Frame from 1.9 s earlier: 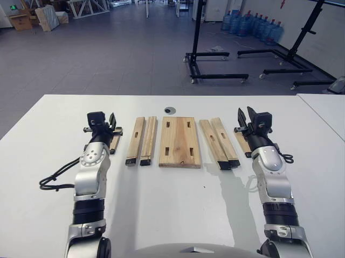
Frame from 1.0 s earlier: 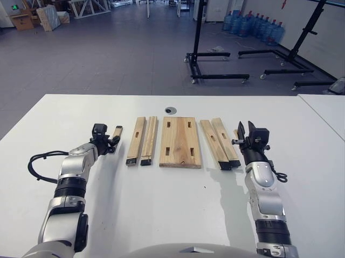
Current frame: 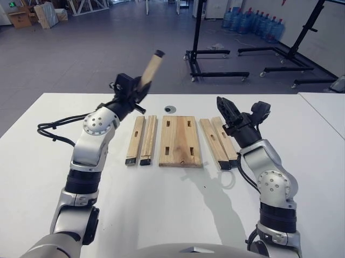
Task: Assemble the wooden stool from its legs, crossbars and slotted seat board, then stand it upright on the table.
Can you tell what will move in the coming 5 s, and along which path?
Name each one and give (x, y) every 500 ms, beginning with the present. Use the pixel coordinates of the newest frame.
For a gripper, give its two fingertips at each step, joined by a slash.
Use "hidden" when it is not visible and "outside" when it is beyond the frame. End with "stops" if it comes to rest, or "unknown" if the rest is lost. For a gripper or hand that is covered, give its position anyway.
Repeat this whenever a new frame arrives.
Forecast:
short wooden crossbar: (149, 73) (188, 95) (188, 103) (189, 106) (200, 105) (231, 112) (221, 125) (222, 125) (221, 124) (218, 126) (213, 126)
left gripper: (140, 77)/(151, 81) (181, 96)/(190, 104) (182, 103)/(190, 111) (183, 105)/(191, 114) (179, 98)/(187, 107) (156, 75)/(169, 82) (155, 84)/(168, 90) (156, 87)/(168, 92) (159, 91)/(171, 96) (160, 92)/(172, 98) (160, 93)/(172, 99)
right gripper: (217, 97)/(223, 98) (203, 98)/(207, 99) (197, 99)/(203, 99) (193, 97)/(203, 99) (205, 94)/(212, 96) (233, 103)/(239, 104) (222, 117)/(227, 118) (223, 116)/(229, 117) (221, 115)/(227, 116) (217, 119)/(224, 119) (215, 111)/(223, 110)

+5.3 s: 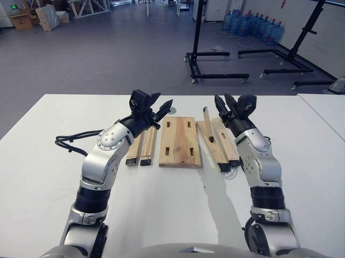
short wooden crossbar: (209, 124) (206, 127) (201, 116) (196, 104) (191, 93) (185, 84) (176, 87) (172, 85) (162, 91) (161, 90) (168, 82)
left gripper: (161, 93)/(173, 99) (163, 95)/(175, 101) (163, 81)/(173, 85) (164, 68)/(172, 69) (173, 66)/(179, 66) (189, 81)/(195, 81) (185, 89)/(190, 89) (180, 86)/(185, 86) (164, 89)/(169, 94) (157, 88)/(161, 96) (161, 78)/(163, 88)
right gripper: (215, 95)/(225, 94) (208, 120)/(216, 119) (204, 115)/(211, 113) (201, 110)/(206, 107) (198, 104)/(202, 100) (192, 98)/(197, 94) (184, 101)/(189, 97) (183, 102)/(190, 97) (186, 96)/(194, 92) (181, 90)/(189, 88) (171, 89)/(177, 88)

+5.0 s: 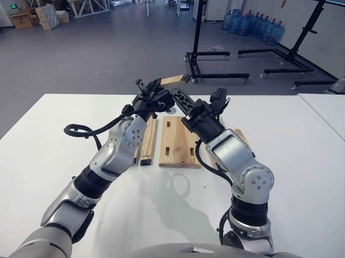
short wooden crossbar: (168, 82) (170, 85) (181, 88) (188, 92) (195, 98) (200, 101) (199, 90) (210, 111) (218, 125) stops
left gripper: (161, 78)/(163, 88) (164, 81)/(167, 91) (175, 85)/(176, 94) (181, 90)/(183, 99) (187, 95)/(189, 104) (191, 98)/(191, 107) (182, 80)/(191, 97) (134, 73)/(147, 79) (105, 70)/(121, 69) (108, 73)/(124, 72) (113, 74)/(128, 73)
right gripper: (171, 89)/(177, 88) (177, 81)/(184, 82) (189, 73)/(195, 75) (197, 77)/(203, 78) (205, 85)/(211, 83) (213, 88)/(219, 86) (217, 76)/(224, 74) (218, 92)/(224, 91) (219, 104)/(225, 104) (221, 108)/(226, 108) (220, 107)/(225, 107)

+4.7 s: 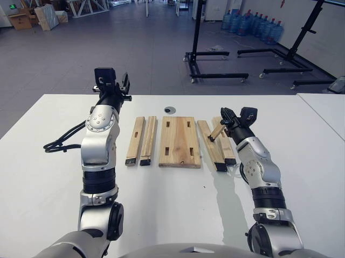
short wooden crossbar: (219, 128) (217, 126) (216, 127) (216, 130) (214, 131) (215, 129) (215, 129) (214, 129) (208, 129) (211, 129) (215, 127)
left gripper: (111, 73)/(127, 72) (114, 76)/(130, 74) (115, 76)/(130, 75) (115, 78)/(130, 77) (114, 78)/(130, 77) (114, 78)/(130, 77) (116, 77)/(131, 76) (116, 77)/(131, 76) (124, 84)/(138, 83) (120, 87)/(134, 86) (118, 87)/(132, 85)
right gripper: (221, 108)/(226, 108) (219, 106)/(224, 106) (218, 107)/(223, 107) (217, 110)/(222, 110) (211, 113)/(217, 112) (209, 121)/(218, 117) (210, 97)/(221, 95) (220, 53)/(234, 51) (241, 65)/(254, 65) (220, 119)/(234, 118) (208, 146)/(222, 144)

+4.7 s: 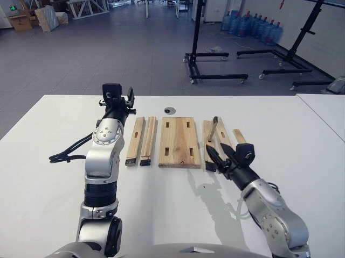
short wooden crossbar: (213, 129) (216, 125) (219, 122) (216, 77) (187, 79) (181, 83) (155, 71) (160, 123) (162, 121) (167, 123) (172, 136)
slotted wooden leg: (210, 145) (213, 142) (216, 138) (206, 89) (171, 88) (166, 95) (125, 74) (141, 132) (142, 126) (145, 122) (149, 127)
left gripper: (117, 88)/(132, 87) (118, 86)/(133, 85) (119, 84)/(134, 83) (145, 69)/(151, 68) (159, 64)/(165, 62) (150, 61)/(155, 60) (111, 47)/(115, 44) (128, 111)/(132, 109) (130, 106)/(134, 104) (137, 104)/(141, 101) (146, 113)/(150, 110)
right gripper: (206, 145)/(220, 143) (209, 147)/(223, 145) (212, 149)/(226, 147) (207, 115)/(224, 111) (182, 120)/(199, 112) (180, 126)/(196, 117) (184, 134)/(198, 123) (190, 129)/(205, 120) (188, 129)/(203, 120) stops

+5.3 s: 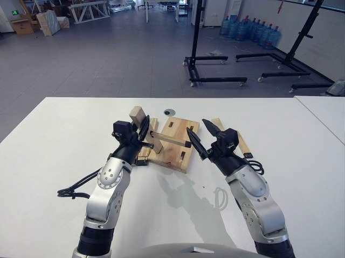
short wooden crossbar: (170, 140) (163, 140) (164, 140) (172, 139) (204, 147) (204, 147) (204, 147) (204, 147) (204, 147) (204, 147) (207, 148)
slotted wooden leg: (147, 131) (140, 128) (141, 128) (149, 128) (176, 145) (176, 145) (176, 145) (176, 145) (176, 145) (177, 146) (182, 148)
slotted wooden seat board: (175, 144) (172, 147) (173, 147) (177, 146) (192, 150) stops
slotted wooden leg: (136, 141) (133, 140) (133, 140) (133, 140) (133, 140) (133, 140) (133, 140) (130, 132) (152, 64) (195, 99) (200, 107)
left gripper: (144, 118)/(149, 114) (109, 49)/(127, 49) (154, 77)/(164, 82) (105, 19)/(113, 17) (145, 101)/(154, 103) (123, 130)/(136, 134) (119, 146)/(130, 151) (116, 143)/(127, 146) (131, 84)/(145, 91) (169, 112)/(176, 126) (172, 118)/(179, 133)
right gripper: (187, 127)/(202, 119) (183, 127)/(199, 118) (181, 127)/(197, 119) (191, 122)/(207, 116) (215, 105)/(233, 101) (225, 103)/(244, 99) (223, 106)/(242, 102) (220, 107)/(237, 103) (219, 86)/(233, 82) (224, 84)/(228, 73) (221, 87)/(225, 83)

